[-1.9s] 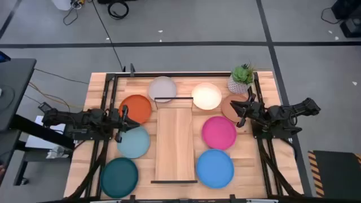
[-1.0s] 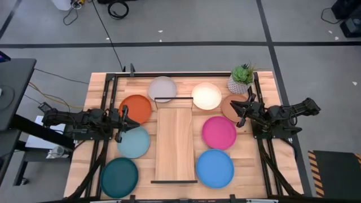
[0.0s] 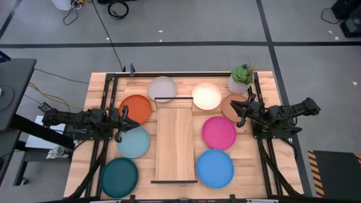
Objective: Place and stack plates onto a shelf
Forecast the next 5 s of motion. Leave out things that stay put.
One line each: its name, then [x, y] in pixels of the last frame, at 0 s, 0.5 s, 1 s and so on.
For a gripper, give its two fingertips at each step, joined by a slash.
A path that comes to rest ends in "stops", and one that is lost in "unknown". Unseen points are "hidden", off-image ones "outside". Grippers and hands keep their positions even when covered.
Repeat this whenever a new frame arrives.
cream plate: [206, 96] [206, 96] [206, 96] [206, 96] [206, 96] [206, 96] [208, 96] [205, 100] [193, 111] [182, 122] [178, 122]
robot's left gripper: [140, 124]/[139, 126] [138, 122]/[138, 124] [131, 116]/[131, 118] [128, 111]/[128, 113] [131, 110]/[131, 112] [135, 113]/[135, 114] [135, 113]/[135, 114] [135, 113]/[135, 114] [135, 113]/[135, 114] [134, 113]/[134, 114] [138, 110]/[138, 112]
robot's right gripper: [230, 103]/[230, 101] [233, 100]/[233, 98] [230, 97]/[231, 95] [217, 106]/[217, 105] [210, 109]/[211, 107] [209, 113]/[210, 107] [210, 111]/[210, 109] [207, 111]/[207, 110] [206, 133]/[206, 132] [192, 139]/[192, 139] [184, 134]/[184, 133]

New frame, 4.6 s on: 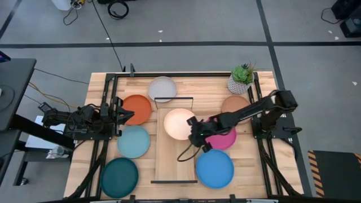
cream plate: [180, 124] [178, 121] [175, 119] stops
orange plate: [135, 109] [135, 109] [135, 109] [135, 109] [135, 109] [143, 107] [157, 105] [164, 118] [170, 135] [175, 153] [176, 157]
robot's left gripper: [134, 113]/[134, 114] [139, 110]/[139, 111] [143, 111]/[143, 112] [145, 116]/[148, 121] [143, 118]/[146, 122] [140, 115]/[141, 115] [152, 113]/[152, 114] [157, 158]/[156, 159] [161, 169]/[161, 170] [164, 170]/[163, 172] [155, 162]/[153, 167]
robot's right gripper: [189, 138]/[189, 138] [184, 134]/[183, 132] [193, 130]/[192, 125] [196, 131]/[196, 127] [198, 134]/[198, 129] [199, 133]/[199, 129] [205, 136]/[204, 131] [210, 134]/[210, 129] stops

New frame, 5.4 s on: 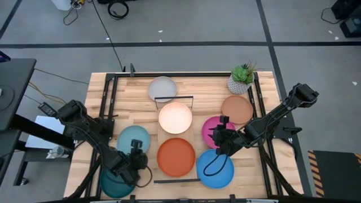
light blue plate: [133, 142] [134, 142] [138, 136] [147, 131] [167, 122] [175, 117] stops
robot's left gripper: [144, 153]/[144, 159] [143, 150]/[145, 154] [142, 152]/[142, 152] [142, 149]/[142, 149] [160, 137]/[160, 138] [168, 127]/[167, 131] [159, 131]/[158, 137] [151, 115]/[151, 119] [149, 104]/[151, 107] [151, 99]/[152, 103] [153, 102]/[153, 107]
robot's right gripper: [208, 134]/[209, 130] [208, 135]/[209, 130] [209, 135]/[209, 131] [209, 135]/[209, 131] [207, 136]/[208, 131] [207, 136]/[207, 131] [207, 137]/[207, 132] [194, 125]/[195, 120] [188, 118]/[189, 114] [194, 118]/[194, 113] [197, 126]/[197, 121]

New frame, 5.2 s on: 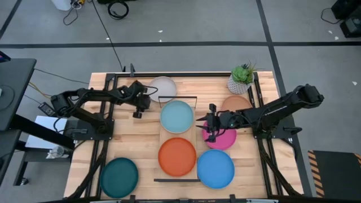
grey plate: [162, 89] [162, 89] [162, 90] [160, 92] [153, 89] [149, 75] [162, 98] [168, 107] [174, 117] [178, 120] [178, 116]
robot's left gripper: [150, 103]/[149, 108] [152, 99]/[152, 103] [153, 98]/[152, 103] [151, 101]/[151, 103] [149, 104]/[149, 104] [151, 88]/[151, 89] [156, 114]/[156, 114] [156, 131]/[156, 131] [161, 140]/[161, 140] [169, 135]/[169, 135] [171, 126]/[170, 130]
robot's right gripper: [196, 125]/[196, 121] [196, 127]/[196, 122] [196, 128]/[196, 123] [196, 129]/[196, 124] [196, 129]/[196, 125] [197, 129]/[197, 124] [203, 127]/[203, 122] [211, 125]/[211, 120] [210, 125]/[210, 121] [207, 128]/[207, 123] [203, 132]/[204, 127]

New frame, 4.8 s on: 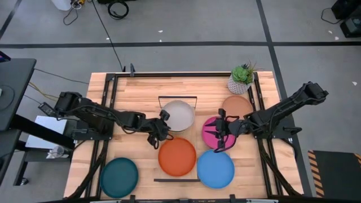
dark teal plate: [119, 178] [119, 178] [119, 178] [119, 178] [119, 178] [119, 178] [119, 179] [121, 174] [136, 157] [157, 147] [166, 151]
robot's left gripper: [170, 129]/[170, 130] [172, 125]/[170, 130] [167, 124]/[166, 129] [158, 133]/[157, 138] [133, 161]/[135, 165] [129, 159]/[128, 165] [125, 159]/[124, 163] [121, 158]/[121, 158] [121, 134]/[121, 134] [147, 140]/[147, 140] [158, 145]/[159, 146]
robot's right gripper: [205, 131]/[205, 126] [196, 133]/[196, 128] [188, 124]/[189, 119] [192, 122]/[192, 118] [196, 133]/[196, 128] stops

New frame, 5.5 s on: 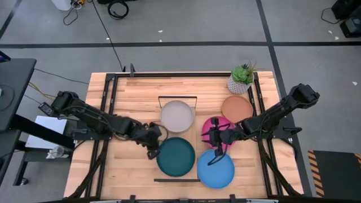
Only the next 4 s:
robot's left gripper: [157, 144]/[159, 148] [155, 151]/[155, 156] [153, 150]/[154, 156] [155, 152]/[155, 158] [153, 147]/[153, 153] [156, 140]/[156, 146] [160, 134]/[160, 140] [161, 134]/[162, 140] [158, 132]/[158, 138]
robot's right gripper: [202, 140]/[202, 136] [199, 152]/[198, 148] [195, 151]/[194, 147] [202, 147]/[202, 142] [216, 137]/[216, 131] [226, 139]/[228, 130] [227, 138]/[229, 130] [229, 140]/[230, 131] [227, 136]/[229, 128]

